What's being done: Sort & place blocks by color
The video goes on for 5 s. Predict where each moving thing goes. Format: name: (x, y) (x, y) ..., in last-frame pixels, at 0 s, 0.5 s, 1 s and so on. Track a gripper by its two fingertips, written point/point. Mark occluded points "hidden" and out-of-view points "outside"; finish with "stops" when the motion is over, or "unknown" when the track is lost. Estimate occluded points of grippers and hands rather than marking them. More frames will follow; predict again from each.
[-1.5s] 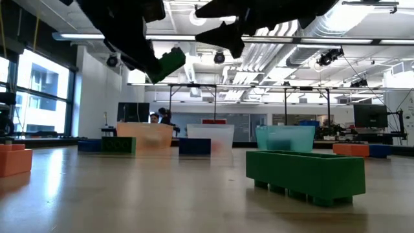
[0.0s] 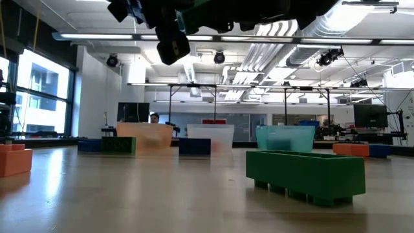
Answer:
green block: (202, 14) (200, 17) (197, 19) (202, 45) (223, 87) (237, 96) (255, 95) (265, 100) (270, 108) (275, 111) hidden
robot's left gripper: (197, 29)/(193, 14) (198, 32)/(194, 14) (202, 39)/(196, 17) (200, 52)/(197, 30) (194, 70)/(193, 55) (179, 85)/(181, 80) (176, 65)/(181, 68) (166, 47)/(174, 52) (167, 53)/(175, 56) (177, 59)/(184, 61) (166, 61)/(171, 62)
robot's right gripper: (203, 9)/(192, 17) (200, 15)/(196, 17) (198, 24)/(196, 26) (206, 53)/(204, 54) (226, 93)/(226, 92) (240, 99)/(241, 97) (259, 100)/(260, 98) (267, 101)/(268, 98) (279, 119)/(280, 117) (280, 116)/(282, 116) (281, 124)/(284, 124)

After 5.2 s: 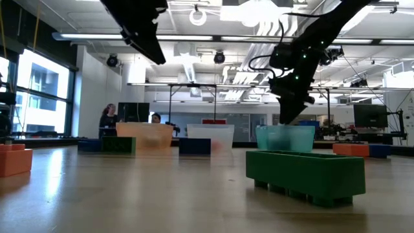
blue block: (378, 151) (378, 151) (378, 151) (378, 151) (378, 151) (378, 151) (378, 151) (379, 151) (368, 141) (354, 129) (291, 78)
robot's left gripper: (161, 63)/(164, 63) (160, 61)/(162, 61) (160, 61)/(162, 61) (161, 61)/(162, 62) (161, 60)/(162, 62) (161, 60)/(162, 62) (161, 60)/(161, 62) (161, 60)/(161, 62) (161, 60)/(162, 62) (169, 56)/(172, 55) (178, 58)/(187, 50)
robot's right gripper: (282, 124)/(286, 124) (281, 103)/(289, 107) (311, 100)/(322, 103) (345, 101)/(358, 99) (361, 110)/(374, 107) (355, 126)/(368, 124) (364, 141)/(384, 138) (364, 146)/(385, 142) (375, 156)/(386, 155) (355, 133)/(362, 132) (288, 83)/(293, 84)

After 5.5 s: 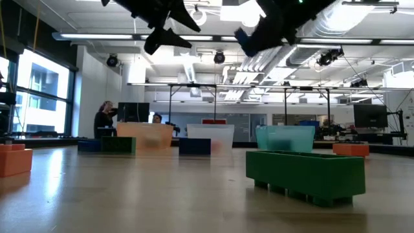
blue block: (245, 42) (224, 27) (206, 54) (204, 63) (201, 60) (197, 56) (184, 65) (164, 81) (148, 97) (152, 108) hidden
robot's left gripper: (192, 46)/(200, 32) (193, 45)/(201, 31) (194, 50)/(203, 37) (193, 61)/(202, 50) (192, 61)/(201, 51) (197, 56)/(200, 52) (184, 69)/(187, 68) (160, 87)/(163, 87) (145, 97)/(147, 97) (150, 108)/(153, 108) (154, 108)/(158, 108)
robot's right gripper: (244, 50)/(247, 52) (224, 35)/(228, 36) (206, 62)/(211, 61) (205, 71)/(209, 70) (195, 62)/(200, 61) (197, 62)/(201, 61) (201, 69)/(211, 66) (216, 84)/(225, 83) (221, 85)/(229, 92) (222, 84)/(231, 93) (248, 90)/(258, 99)

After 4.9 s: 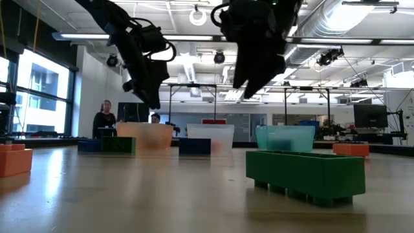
green block: hidden hidden hidden hidden hidden hidden hidden (302, 107) (267, 85) (268, 90) (271, 105)
robot's left gripper: (153, 108)/(157, 108) (154, 107)/(158, 108) (157, 107)/(163, 106) (166, 102)/(171, 100) (171, 64)/(175, 57) (165, 36)/(168, 26) (160, 45)/(164, 39) (159, 46)/(163, 41) (157, 47)/(161, 43) (154, 50)/(158, 45) (141, 60)/(145, 56)
robot's right gripper: (237, 88)/(247, 98) (325, 90)/(323, 101) outside/(383, 93) outside outside outside outside (294, 113)/(288, 107) (262, 90)/(263, 85) (269, 99)/(271, 94) (269, 112)/(272, 110)

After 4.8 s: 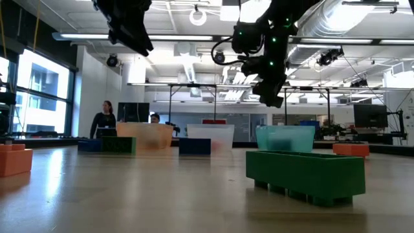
green block: (270, 99) (273, 113) (272, 115) hidden hidden hidden hidden hidden hidden hidden hidden
orange block: (13, 161) (13, 161) (13, 161) (13, 161) (13, 161) (13, 161) (13, 161) (13, 161) (13, 161) (45, 150) (117, 125)
robot's left gripper: (147, 55)/(152, 51) (133, 63)/(136, 59) (123, 56)/(123, 46) (110, 44)/(108, 30) (80, 58)/(75, 37) (62, 82)/(42, 65) (40, 115)/(3, 105) (17, 146)/outside outside (22, 169)/(1, 175) (119, 132)/(115, 135)
robot's right gripper: (269, 105)/(272, 102) (272, 117)/(275, 116) (271, 118)/(274, 118) (274, 119)/(280, 117) (274, 119)/(280, 118) (274, 119)/(280, 118) (274, 119)/(281, 119) (274, 119)/(281, 119) (273, 118)/(281, 119) (270, 87)/(276, 89) (273, 72)/(279, 76)

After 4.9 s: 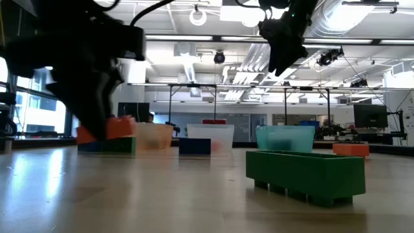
orange block: (106, 129) (162, 107) (204, 91) (208, 82) (205, 86) (210, 110) hidden hidden hidden hidden hidden
robot's left gripper: (110, 135)/(105, 138) (169, 109)/(169, 110) (204, 95)/(206, 95) (208, 85)/(211, 83) (205, 89)/(209, 87) (209, 112)/(214, 111) (206, 124)/(213, 123) (209, 113)/(216, 111) (209, 88)/(215, 84) (215, 72)/(220, 68) (216, 71)/(221, 67)
robot's right gripper: (271, 73)/(276, 77) (287, 67)/(293, 70) (294, 60)/(301, 63) (294, 53)/(301, 57) (287, 51)/(294, 55) (287, 50)/(295, 56) (287, 50)/(294, 56) (303, 41)/(311, 51) (352, 31)/(364, 42) outside outside

